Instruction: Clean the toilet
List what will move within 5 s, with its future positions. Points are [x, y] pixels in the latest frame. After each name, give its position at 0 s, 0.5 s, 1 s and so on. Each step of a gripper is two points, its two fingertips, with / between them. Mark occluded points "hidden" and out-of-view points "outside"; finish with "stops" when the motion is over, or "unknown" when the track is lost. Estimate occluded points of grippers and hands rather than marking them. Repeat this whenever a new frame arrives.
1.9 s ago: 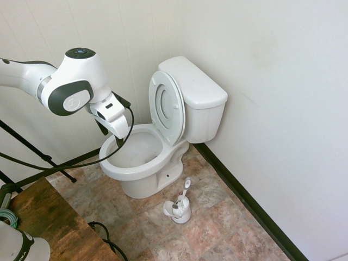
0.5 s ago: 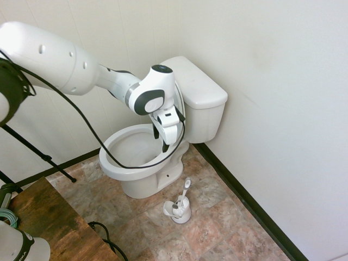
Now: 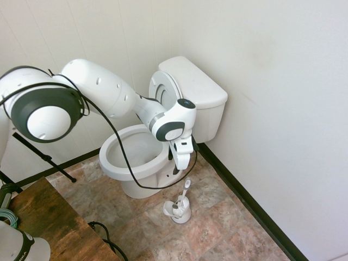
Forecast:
white toilet brush: [182, 198] [182, 198] [182, 198] [182, 198] [182, 198] [182, 198] [182, 198] [181, 198] [178, 198] [178, 196] [180, 186]
robot gripper: [170, 160]/[175, 174] [179, 164]/[182, 179] [183, 170]/[185, 185] [184, 175]/[184, 190] [185, 177]/[185, 190] [185, 180]/[185, 187] [186, 182]/[186, 185] [184, 183]/[184, 186] [179, 184]/[179, 187] [177, 183]/[177, 187] [175, 170]/[176, 173]

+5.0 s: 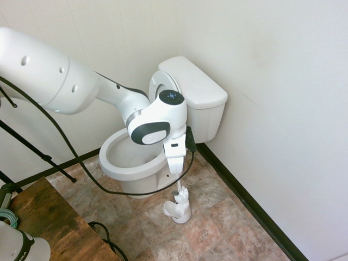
white toilet brush: [180, 186] [169, 156] [142, 139] [143, 140] [148, 143] [143, 144] [136, 144] [132, 145] [139, 149] [145, 150] [144, 141]
robot gripper: [175, 170]/[176, 173] [160, 135]/[161, 139] [130, 116]/[132, 119] [132, 118]/[133, 121] [138, 124]/[139, 127] [131, 125]/[132, 127] [121, 125]/[122, 127] [115, 126]/[116, 128] [123, 131]/[124, 133] [130, 133]/[131, 136] [128, 123]/[129, 126]

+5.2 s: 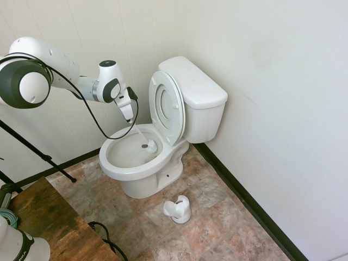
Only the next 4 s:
white toilet brush: [144, 137] [144, 136] [145, 133] [156, 151] [168, 170] [175, 185] [175, 193] [176, 196] [180, 198]
robot gripper: [128, 119]/[129, 122] [127, 117]/[128, 120] [125, 112]/[127, 115] [141, 130]/[142, 133] [157, 148]/[158, 152] [168, 163]/[168, 167] [170, 173]/[170, 176] [175, 176]/[175, 180] [183, 179]/[183, 183]

